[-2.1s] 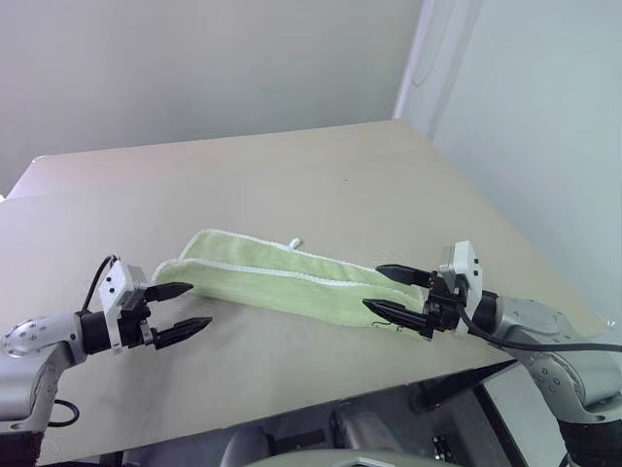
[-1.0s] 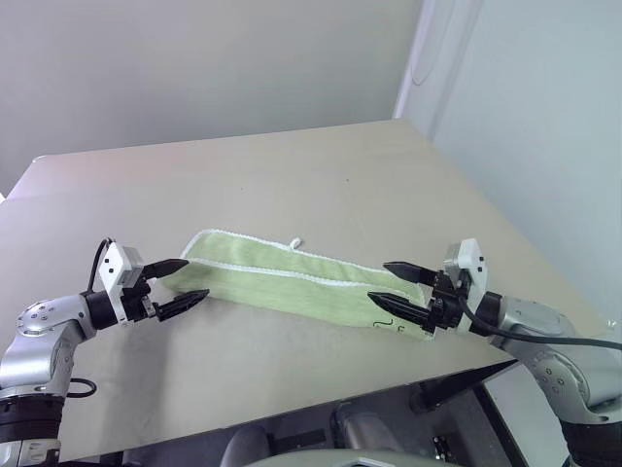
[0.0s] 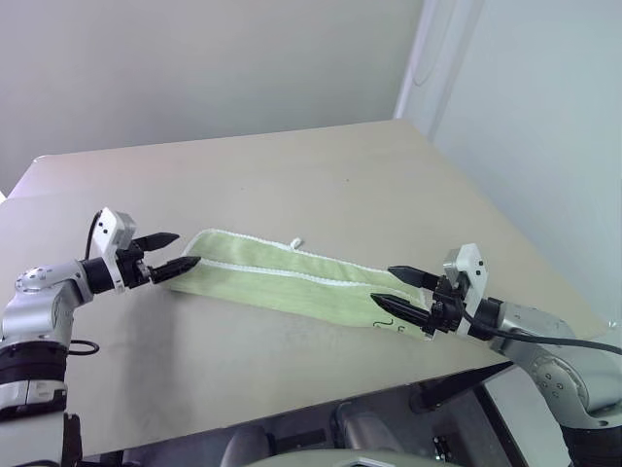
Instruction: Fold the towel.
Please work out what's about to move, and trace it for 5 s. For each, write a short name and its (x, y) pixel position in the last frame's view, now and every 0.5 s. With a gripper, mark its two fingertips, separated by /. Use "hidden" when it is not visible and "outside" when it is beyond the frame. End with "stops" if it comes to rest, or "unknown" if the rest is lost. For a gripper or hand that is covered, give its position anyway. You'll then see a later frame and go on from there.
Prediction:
light green towel: (294, 282) (294, 282) (294, 282) (294, 282) (294, 282) (294, 282) (295, 282) (301, 269) (316, 211) (299, 212) (280, 283)
left gripper: (180, 235)/(201, 258) (168, 246)/(190, 263) (174, 263)/(189, 276) (182, 264)/(186, 267) (180, 266)/(184, 269) (183, 269)/(187, 270) (182, 272)/(186, 275) (186, 248)/(190, 251) (194, 165)/(196, 168) (173, 191)/(175, 194) (158, 276)/(161, 279)
right gripper: (387, 269)/(370, 295) (387, 272)/(368, 298) (391, 274)/(371, 299) (391, 278)/(370, 303) (413, 285)/(391, 300) (414, 296)/(387, 310) (403, 293)/(391, 299) (406, 269)/(403, 272) (432, 185)/(429, 187) (420, 190)/(416, 193) (407, 270)/(399, 279)

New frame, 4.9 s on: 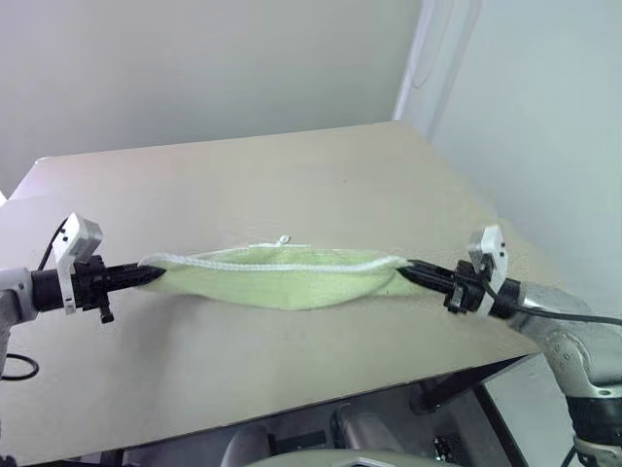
light green towel: (282, 276) (275, 310) (279, 315) (282, 310) (283, 309) (284, 308) (284, 308) (284, 308) (284, 308) (286, 307) (295, 305)
left gripper: (163, 269)/(166, 271) (136, 305)/(139, 307) (148, 294)/(151, 296) (167, 270)/(172, 275) (184, 249)/(195, 264) (201, 229)/(218, 252) (230, 267)/(240, 298) (246, 299)/(251, 335) (251, 298)/(258, 335) (251, 294)/(257, 331) (250, 288)/(258, 323)
right gripper: (404, 261)/(397, 269) (416, 309)/(409, 319) (412, 299)/(405, 307) (407, 287)/(403, 294) (413, 287)/(414, 296) (420, 287)/(426, 297) (412, 316)/(421, 330) (402, 334)/(410, 347) (400, 326)/(412, 345) (398, 300)/(415, 330) (421, 305)/(424, 309)

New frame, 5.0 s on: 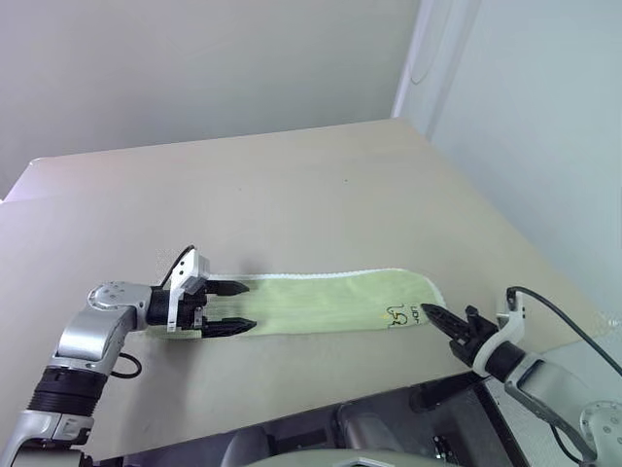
light green towel: (295, 305) (353, 301) (320, 306) (309, 304) (304, 306) (302, 306) (303, 307) (305, 308) (311, 308) (310, 306) (298, 301)
left gripper: (250, 288)/(258, 323) (253, 283)/(260, 317) (251, 278)/(259, 312) (250, 276)/(260, 309) (236, 275)/(249, 300) (216, 277)/(230, 291) (216, 294)/(225, 303) (217, 310)/(221, 314) (236, 316)/(240, 319) (240, 317)/(244, 320) (224, 300)/(226, 302)
right gripper: (421, 305)/(424, 309) (481, 281)/(483, 285) (400, 299)/(398, 302) (340, 305)/(337, 308) (332, 297)/(322, 306) (341, 262)/(322, 279) (337, 262)/(317, 281) (334, 262)/(313, 283) (342, 258)/(319, 277) (343, 262)/(322, 282) (347, 274)/(329, 301)

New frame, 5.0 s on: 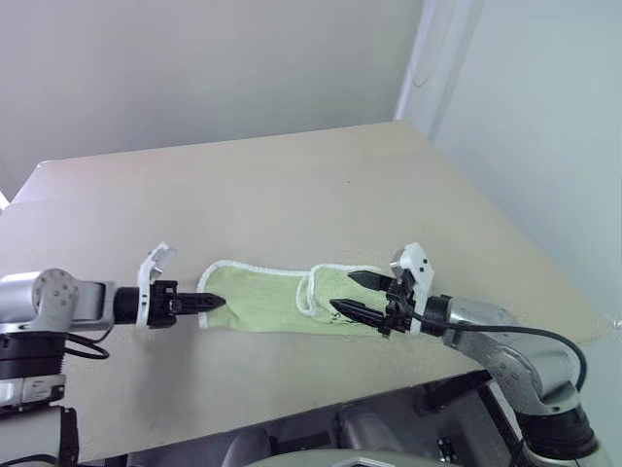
light green towel: (298, 301) (326, 299) (336, 296) (353, 297) (358, 300) (357, 302) (355, 302) (363, 304) stops
left gripper: (224, 300)/(226, 302) (266, 278)/(269, 280) (321, 280)/(324, 283) (369, 292)/(372, 295) (384, 295)/(387, 299) (391, 279)/(395, 283) (326, 229)/(338, 238) (321, 245)/(328, 280) (346, 260)/(356, 296) (346, 268)/(349, 309) (347, 274)/(344, 318)
right gripper: (347, 274)/(329, 301) (365, 283)/(348, 312) (393, 304)/(372, 333) (406, 306)/(383, 332) (411, 310)/(385, 334) (413, 307)/(387, 331) (415, 253)/(389, 279) (360, 253)/(339, 277) (370, 284)/(350, 306) (375, 288)/(355, 310) (377, 293)/(357, 315)

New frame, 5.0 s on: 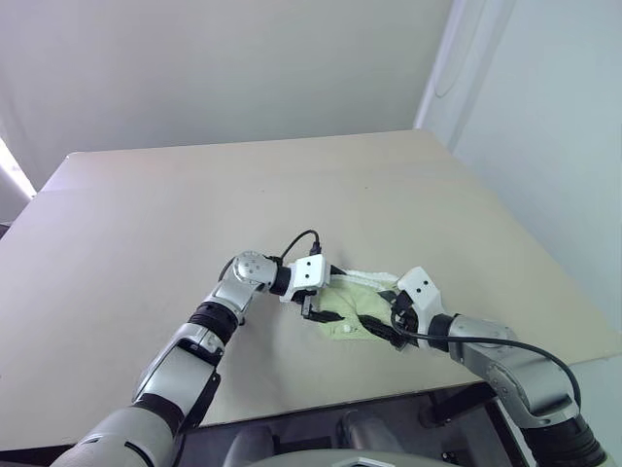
light green towel: (364, 306) (360, 305) (360, 305) (360, 305) (360, 305) (360, 305) (360, 305) (361, 306) (373, 276) (388, 238) (418, 222)
left gripper: (347, 274)/(344, 318) (316, 276)/(313, 321) (294, 252)/(294, 291) (253, 244)/(258, 282) (243, 285)/(250, 324) (252, 284)/(260, 323) (260, 289)/(268, 332) (260, 285)/(268, 328) (261, 283)/(269, 325) (263, 280)/(270, 322) (266, 276)/(274, 317)
right gripper: (377, 293)/(357, 315) (371, 286)/(351, 310) (371, 274)/(352, 300) (381, 277)/(363, 306) (388, 279)/(370, 308) (401, 284)/(378, 299) (359, 297)/(344, 333) (361, 310)/(349, 349) (377, 279)/(367, 306) (397, 241)/(389, 253) (428, 227)/(421, 230)

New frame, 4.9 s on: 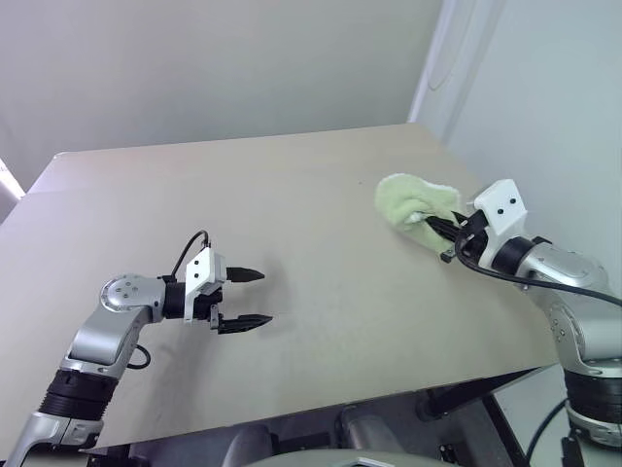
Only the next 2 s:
light green towel: (420, 211) (413, 266) (418, 260) (412, 265) (405, 270)
right gripper: (431, 216)/(425, 219) (416, 272)/(408, 275) (439, 246)/(414, 264) (424, 248)/(399, 259) (409, 249)/(385, 255)

